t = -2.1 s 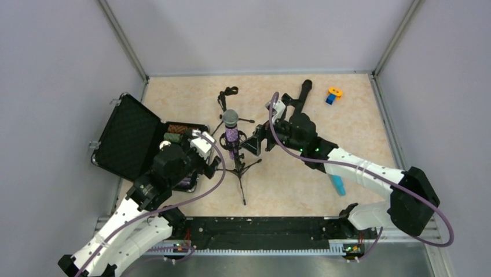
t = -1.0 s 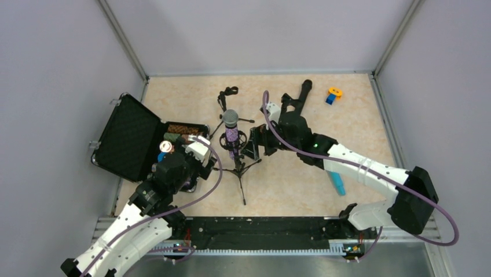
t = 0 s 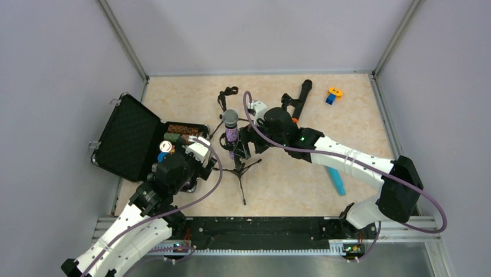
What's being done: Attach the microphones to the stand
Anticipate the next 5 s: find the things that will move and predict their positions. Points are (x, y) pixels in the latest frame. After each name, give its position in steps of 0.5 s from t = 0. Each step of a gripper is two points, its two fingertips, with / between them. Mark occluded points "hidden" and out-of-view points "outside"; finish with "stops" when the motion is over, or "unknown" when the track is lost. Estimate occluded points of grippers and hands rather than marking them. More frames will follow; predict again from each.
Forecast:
purple glitter microphone: (232, 133) (232, 133) (232, 133) (232, 133) (231, 133) (231, 132) (232, 129) (233, 127) (235, 118) (238, 100) (239, 77)
black tripod stand with shock mount: (239, 165) (239, 165) (239, 165) (239, 165) (239, 165) (240, 165) (244, 165) (247, 165) (246, 159) (246, 143) (246, 123)
right gripper: (234, 152)/(247, 158) (238, 149)/(251, 157) (242, 150)/(254, 159) (238, 153)/(249, 162) (232, 158)/(242, 167) (233, 158)/(243, 165) (237, 154)/(246, 160) (241, 151)/(249, 156) (241, 141)/(249, 148) (243, 124)/(251, 134) (243, 103)/(252, 114)

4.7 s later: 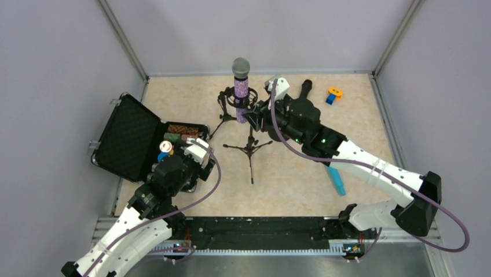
purple glitter microphone: (241, 89) (238, 67) (245, 51) (253, 37) (258, 32) (261, 32) (263, 32) (262, 35) (260, 39) (259, 61) (259, 62)
black tripod stand with shock mount: (248, 133) (245, 113) (251, 97) (257, 83) (260, 76) (262, 75) (263, 75) (263, 75) (262, 76) (262, 84) (262, 84)
right gripper: (245, 115)/(253, 125) (241, 92)/(250, 103) (247, 75)/(255, 84) (253, 59)/(260, 69) (257, 52)/(262, 61) (259, 50)/(264, 60) (261, 49)/(266, 59) (260, 48)/(266, 58) (259, 45)/(265, 59) (259, 49)/(265, 65) (268, 72)/(275, 86)

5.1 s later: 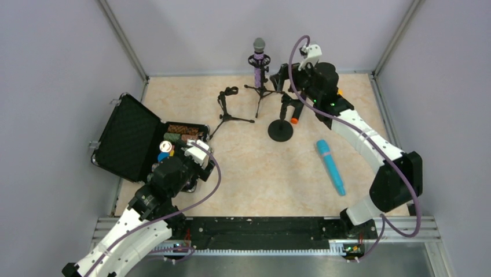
left gripper: (213, 161)/(206, 156) (215, 161)/(206, 153) (219, 161)/(206, 149) (227, 153)/(210, 136) (239, 143)/(218, 124) (235, 149)/(212, 126) (230, 155)/(206, 127) stops
right gripper: (271, 78)/(278, 92) (286, 102)/(295, 119) (292, 124)/(298, 140) (292, 138)/(300, 150) (293, 131)/(306, 142) (290, 117)/(308, 129) (288, 103)/(309, 117) (288, 99)/(309, 113) (288, 98)/(309, 111) (287, 97)/(309, 109) (286, 97)/(308, 107)

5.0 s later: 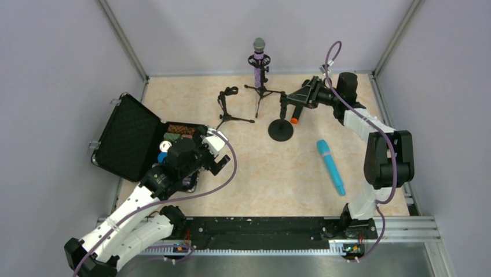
black microphone with orange end: (302, 101) (302, 101) (302, 101) (302, 101) (302, 101) (302, 101) (302, 101) (302, 102) (303, 102) (305, 106) (308, 109)
right gripper: (286, 97)/(308, 107) (286, 97)/(308, 106) (288, 97)/(314, 110) (291, 91)/(317, 105) (298, 80)/(319, 91) (301, 79)/(318, 87) (296, 91)/(312, 97) (293, 103)/(309, 108) (294, 113)/(311, 116) (297, 118)/(313, 120) (300, 124)/(315, 125)

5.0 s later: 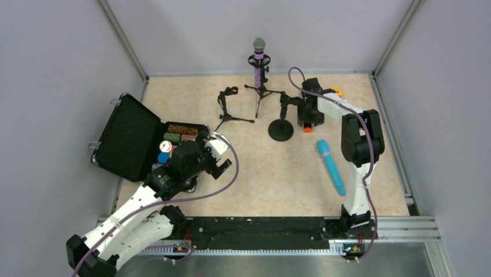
black microphone with orange end: (308, 109) (308, 109) (308, 109) (309, 111) (318, 92) (322, 101) (320, 116) (314, 132) (312, 135) (310, 135) (308, 136)
left gripper: (230, 161)/(206, 132) (230, 161)/(206, 132) (230, 161)/(206, 132) (230, 161)/(206, 132) (230, 161)/(206, 132) (232, 157)/(210, 137) (237, 155)/(218, 142) (245, 155)/(228, 145) (264, 159)/(252, 149) (286, 164)/(278, 153) (306, 169)/(301, 157)
right gripper: (300, 124)/(315, 125) (298, 104)/(316, 105) (301, 106)/(314, 107) (304, 108)/(315, 108) (312, 94)/(323, 96) (314, 103)/(323, 115) (312, 118)/(321, 134) (306, 134)/(318, 149) (304, 136)/(317, 151) (302, 137)/(317, 152) (300, 138)/(316, 153)

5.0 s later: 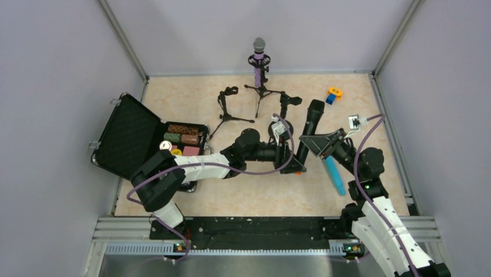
black microphone with orange end: (308, 136) (301, 137) (294, 140) (293, 144) (294, 144) (295, 147) (295, 150) (298, 151) (300, 153) (302, 155) (306, 155)
left gripper: (306, 169)/(302, 157) (298, 170)/(293, 159) (290, 172)/(286, 161) (290, 176)/(285, 165) (291, 177)/(285, 166) (289, 177)/(282, 165) (281, 169)/(269, 158) (274, 163)/(261, 153) (272, 165)/(261, 154) (274, 164)/(264, 150) (276, 146)/(265, 131)
right gripper: (300, 138)/(316, 153) (294, 140)/(313, 154) (290, 143)/(312, 156) (289, 144)/(312, 157) (288, 143)/(310, 156) (288, 144)/(309, 157) (289, 147)/(308, 160) (290, 149)/(307, 162) (292, 150)/(308, 164) (294, 152)/(309, 166) (298, 153)/(312, 168)

